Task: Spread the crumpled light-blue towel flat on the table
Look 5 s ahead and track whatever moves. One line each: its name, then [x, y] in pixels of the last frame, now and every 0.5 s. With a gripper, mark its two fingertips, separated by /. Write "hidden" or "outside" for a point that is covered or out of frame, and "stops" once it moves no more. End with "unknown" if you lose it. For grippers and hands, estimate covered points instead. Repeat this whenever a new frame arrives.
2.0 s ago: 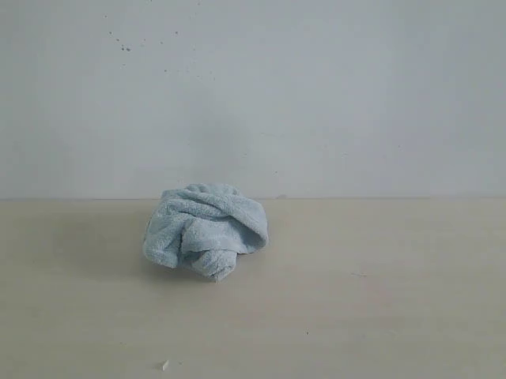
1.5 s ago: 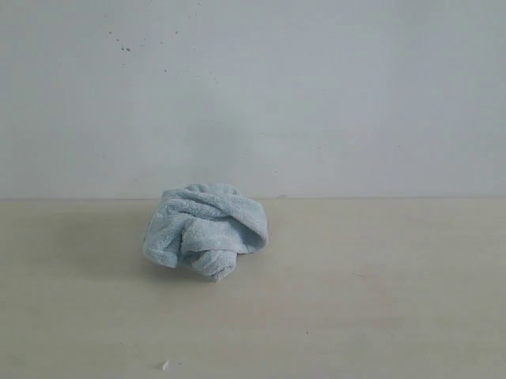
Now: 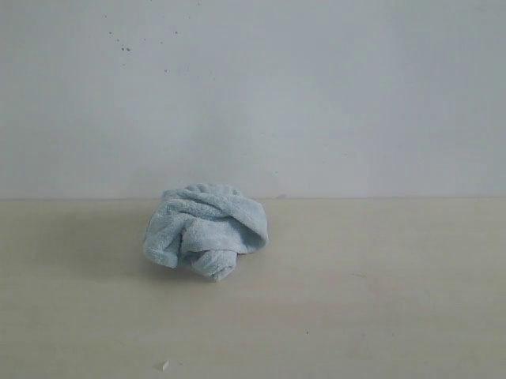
light-blue towel: [206, 230] [206, 230] [206, 230] [206, 230] [213, 229] [218, 228] [217, 228] [218, 228] [219, 228] [191, 231] [156, 236]
left gripper: outside [81, 229]/[77, 217] [143, 235]/[128, 220] [151, 225]/[138, 211] [176, 229]/[163, 223] [185, 236]/[173, 235] [171, 230]/[162, 224] [189, 219]/[179, 209] [200, 226]/[191, 223] [173, 183]/[163, 178] [137, 127]/[125, 118]
right gripper: outside outside [460, 189]/[466, 174] [355, 262]/[358, 239] [328, 283]/[330, 256] [328, 285]/[330, 257] [328, 287]/[330, 258] [328, 287]/[329, 257] [325, 279]/[326, 250] [312, 298]/[313, 266] [295, 324]/[297, 287]

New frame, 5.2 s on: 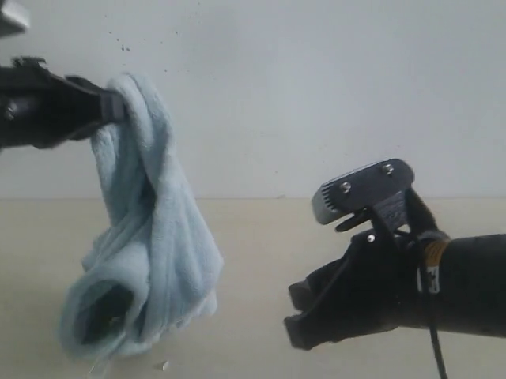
light-blue towel: [144, 237] [109, 229] [99, 227] [87, 229] [54, 259] [47, 287] [43, 313] [43, 322] stops
right gripper: [289, 332]/[292, 295] [247, 375]/[248, 339] [246, 377]/[244, 356] [245, 377]/[240, 370] outside outside outside outside outside outside outside

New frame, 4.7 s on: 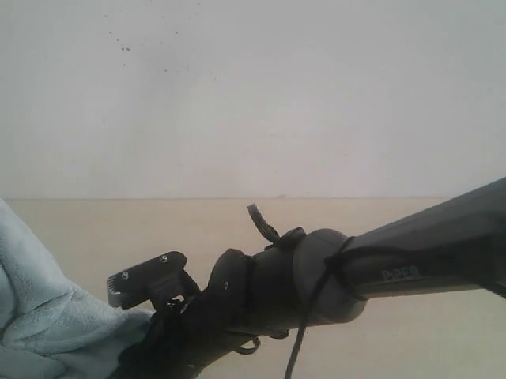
light-blue towel: [46, 324] [46, 324] [121, 319] [180, 317] [198, 324] [188, 336] [178, 347] [176, 345] [175, 334] [174, 341] [194, 347]
right gripper: outside outside outside [322, 250]/[326, 240] [365, 233]/[370, 223] outside outside outside outside outside outside

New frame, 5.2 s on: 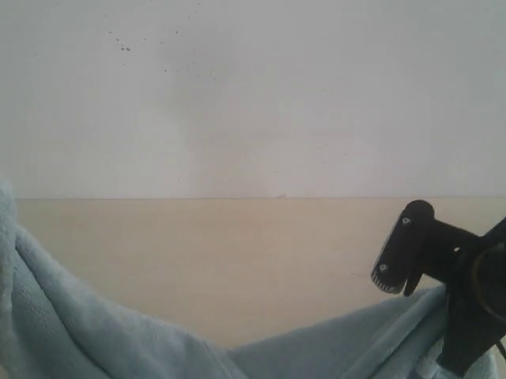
light-blue towel: [213, 347] [244, 330] [256, 331] [278, 346] [298, 360] [293, 363] stops
left gripper: outside outside outside outside outside outside outside [34, 373]/[34, 337] [58, 373]/[54, 344] [67, 371]/[63, 344] [73, 377]/[69, 358]
right gripper: [450, 371]/[447, 362] [476, 334]/[476, 325] [473, 327]/[472, 318] [472, 318]/[472, 309] [465, 319]/[465, 310] [435, 350]/[432, 341] [429, 346]/[426, 338] [419, 339]/[418, 331] [408, 330]/[407, 321] [402, 325]/[402, 316] [402, 325]/[402, 316]

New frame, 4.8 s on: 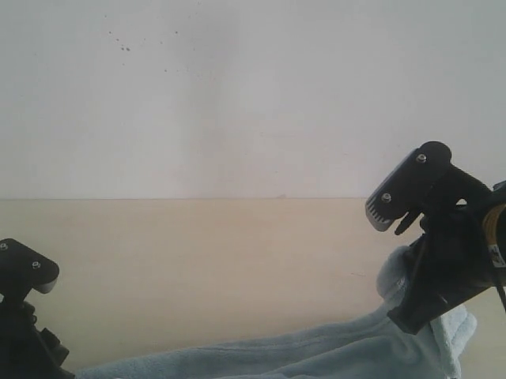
left gripper: [74, 377]/[68, 352] [72, 377]/[71, 366] [80, 377]/[74, 372] [78, 344]/[63, 322] [73, 345]/[51, 322] [107, 377]/[96, 361] outside [102, 357]/[124, 331] [87, 366]/[88, 351] [76, 374]/[72, 359] [82, 377]/[70, 363]
right gripper: [402, 325]/[402, 316] [402, 325]/[402, 316] [402, 326]/[402, 317] [400, 326]/[400, 316] [396, 324]/[396, 315] [396, 324]/[396, 315] [395, 324]/[395, 315] [393, 324]/[393, 315] stops

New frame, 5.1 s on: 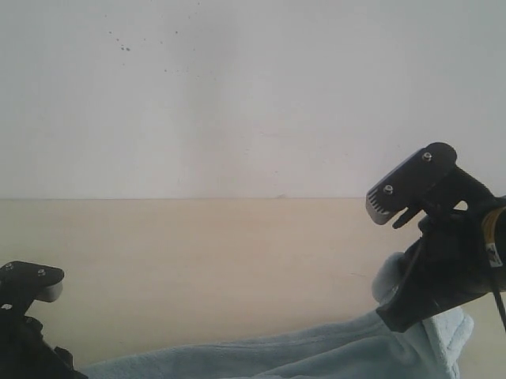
light-blue towel: [293, 363] [293, 363] [293, 363] [293, 363] [280, 358] [233, 338] [250, 327] [252, 305] [255, 282] [261, 274] [281, 319]
left gripper: [88, 377]/[74, 362] [88, 376]/[74, 355] [74, 373]/[58, 351] [78, 376]/[65, 366] [76, 358]/[68, 351] [39, 275]/[36, 255] outside outside outside outside outside
right gripper: [390, 323]/[390, 313] [390, 323]/[390, 313] [392, 325]/[392, 316] [393, 326]/[393, 317] [398, 330]/[398, 321] [423, 331]/[423, 322] [482, 307]/[482, 298] outside outside outside [503, 218]/[503, 208]

